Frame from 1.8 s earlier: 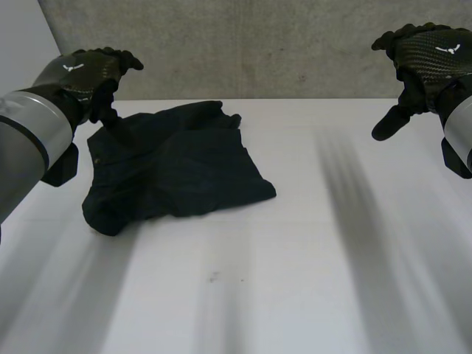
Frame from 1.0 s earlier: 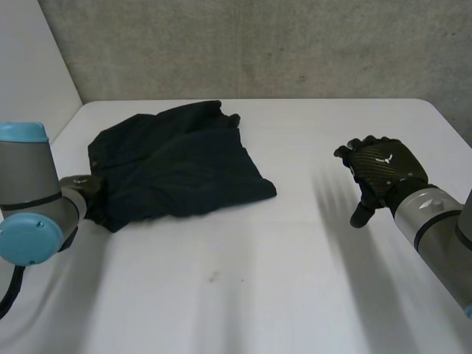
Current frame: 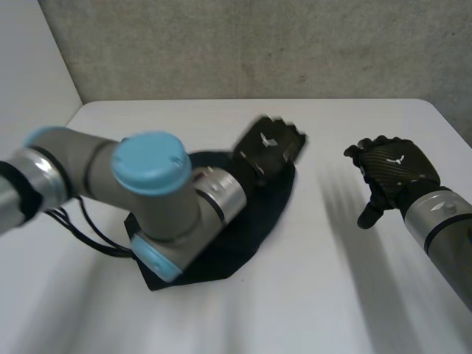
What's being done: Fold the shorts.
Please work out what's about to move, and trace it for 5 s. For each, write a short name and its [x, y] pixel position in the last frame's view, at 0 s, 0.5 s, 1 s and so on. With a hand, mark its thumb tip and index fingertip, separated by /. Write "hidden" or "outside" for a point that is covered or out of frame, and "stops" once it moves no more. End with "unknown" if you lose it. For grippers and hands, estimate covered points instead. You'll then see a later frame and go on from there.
dark navy shorts: [206, 217] [207, 216] [207, 216] [208, 215] [214, 211] [220, 207] [224, 202] [221, 194] [219, 186] [209, 183] [188, 191]
left gloved robot hand: [291, 173]/[305, 138] [216, 214]/[226, 175] [160, 245]/[170, 203] [178, 239]/[193, 196] [175, 249]/[190, 196] [171, 259]/[186, 197] [165, 258]/[179, 192] [150, 216]/[162, 168] [135, 173]/[144, 144] [136, 128]/[143, 110] [160, 78]/[168, 60]
right gloved robot hand: [362, 224]/[346, 153] [347, 234]/[324, 177] [329, 239]/[299, 192] [306, 229]/[274, 174] [319, 233]/[287, 180] [332, 237]/[301, 185] [344, 236]/[314, 188] [351, 215]/[329, 182] [359, 194]/[344, 175] [355, 194]/[345, 175] [335, 226]/[326, 183]

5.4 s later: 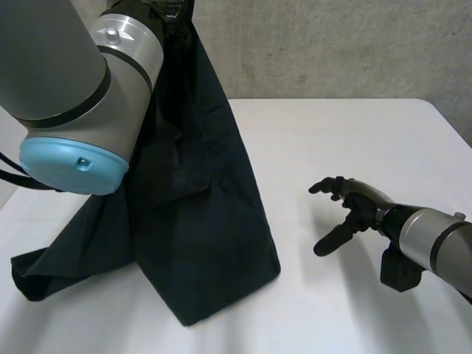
dark navy shorts: [171, 196] [185, 182] [199, 167] [215, 172] [233, 189] [243, 202] [246, 212] [246, 212] [246, 212] [244, 206] [239, 192]
left gloved robot hand: [179, 38]/[188, 21] [154, 29]/[165, 15] [128, 20]/[142, 10] [128, 40]/[140, 29] [146, 79]/[152, 65] [153, 136]/[161, 99] [152, 199]/[166, 136] [150, 237]/[163, 188] [147, 274]/[160, 240] [140, 258]/[152, 228] [122, 216]/[131, 198]
right gloved robot hand: [319, 251]/[310, 190] [321, 209]/[311, 165] [324, 167]/[312, 140] [323, 141]/[312, 122] [321, 126]/[311, 109] [333, 168]/[320, 134] [349, 235]/[331, 180] [346, 254]/[328, 208] [343, 273]/[324, 237] [345, 247]/[329, 223] [358, 209]/[347, 193]

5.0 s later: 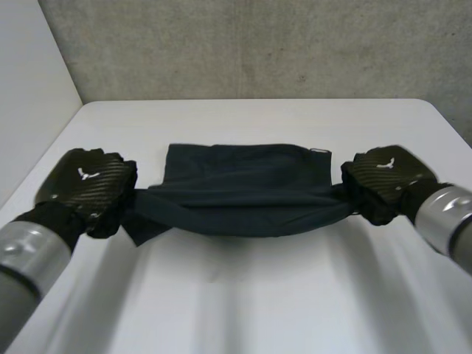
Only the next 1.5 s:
dark navy shorts: [239, 192] [245, 228] [243, 168] [246, 49]
left gloved robot hand: [122, 216]/[131, 198] [137, 256]/[148, 235] [148, 136]/[156, 123] [128, 56]/[135, 41]
right gloved robot hand: [358, 209]/[347, 193] [355, 252]/[342, 233] [339, 153]/[329, 136] [353, 65]/[344, 38]

